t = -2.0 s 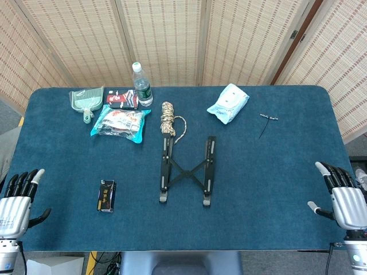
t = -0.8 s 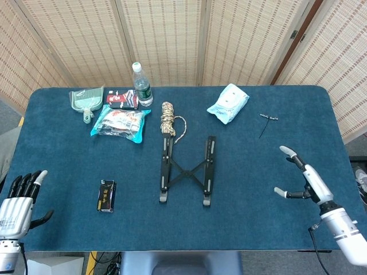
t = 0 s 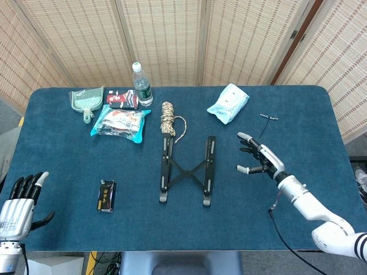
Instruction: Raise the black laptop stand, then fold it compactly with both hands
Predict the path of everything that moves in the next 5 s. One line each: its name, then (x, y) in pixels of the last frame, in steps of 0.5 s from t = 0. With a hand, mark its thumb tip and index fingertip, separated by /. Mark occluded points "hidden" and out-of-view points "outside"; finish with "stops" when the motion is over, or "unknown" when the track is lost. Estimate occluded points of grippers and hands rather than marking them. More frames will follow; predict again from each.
black folding laptop stand: (187, 171) (187, 171) (186, 170) (185, 171) (185, 175) (185, 177) stops
left robot hand: (54, 212)/(48, 172) (56, 212)/(50, 172) (55, 213)/(49, 174) (53, 214)/(46, 175) (54, 215)/(48, 175) (54, 216)/(48, 176) (53, 216)/(47, 176) (54, 216)/(47, 176) (53, 217)/(46, 176) (56, 216)/(49, 176) (60, 214)/(57, 174)
right robot hand: (237, 167)/(238, 133) (224, 159)/(225, 129) (213, 154)/(212, 128) (210, 157)/(206, 130) (214, 176)/(203, 143) (218, 198)/(204, 160) (219, 205)/(204, 166) (216, 198)/(203, 160) (213, 199)/(201, 164) (215, 201)/(204, 168) (217, 200)/(206, 167)

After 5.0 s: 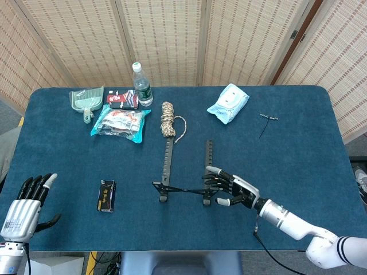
left robot hand: (60, 214)/(57, 174) (68, 213)/(67, 173) (92, 211)/(98, 170) (121, 207)/(136, 169) (138, 205)/(158, 175) (143, 209)/(159, 180) (145, 214)/(162, 188) (144, 211)/(161, 186) (125, 201)/(139, 173) (103, 201)/(111, 171) (99, 203)/(107, 173)
right robot hand: (217, 200)/(206, 167) (220, 199)/(211, 166) (232, 187)/(223, 148) (246, 183)/(239, 138) (248, 185)/(241, 140) (252, 186)/(246, 140) (253, 186)/(247, 141) (252, 186)/(246, 141) (240, 193)/(232, 149) (222, 195)/(212, 153) (206, 187)/(199, 147)

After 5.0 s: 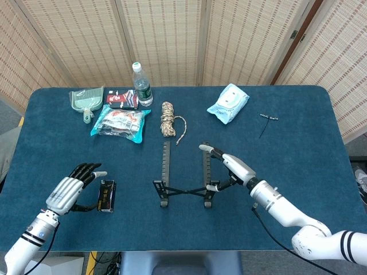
left robot hand: (99, 203)/(107, 173) (102, 197)/(110, 167) (111, 183)/(130, 159) (132, 179)/(146, 150) (144, 175)/(156, 144) (152, 175)/(162, 144) (155, 175)/(165, 144) (158, 174)/(167, 145) (160, 174)/(169, 145) (162, 175)/(171, 147) (164, 177)/(174, 149)
right robot hand: (206, 187)/(199, 147) (208, 163)/(208, 120) (226, 186)/(206, 151) (229, 192)/(206, 162) (224, 191)/(203, 162) (219, 190)/(197, 163) (214, 190)/(193, 164) (211, 188)/(190, 163) (208, 187)/(187, 162) (203, 186)/(183, 161) (199, 184)/(179, 160)

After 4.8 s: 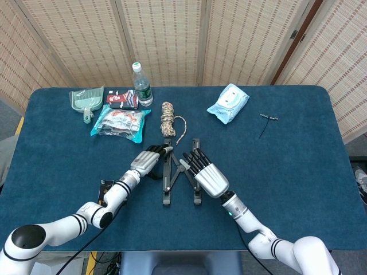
left robot hand: (163, 176)/(173, 148) (165, 180)/(176, 152) (163, 180)/(174, 150) (146, 175)/(154, 140) (134, 173)/(140, 137) (127, 173)/(132, 136) (125, 171)/(128, 135) (124, 171)/(127, 135) (125, 172)/(128, 136) stops
right robot hand: (200, 184)/(180, 160) (198, 184)/(177, 159) (198, 184)/(177, 160) (207, 189)/(178, 168) (206, 193)/(173, 178) (202, 195)/(167, 184) (197, 194)/(162, 184) (193, 194)/(159, 184) (188, 191)/(163, 182) (187, 190)/(165, 181) (185, 188)/(157, 177)

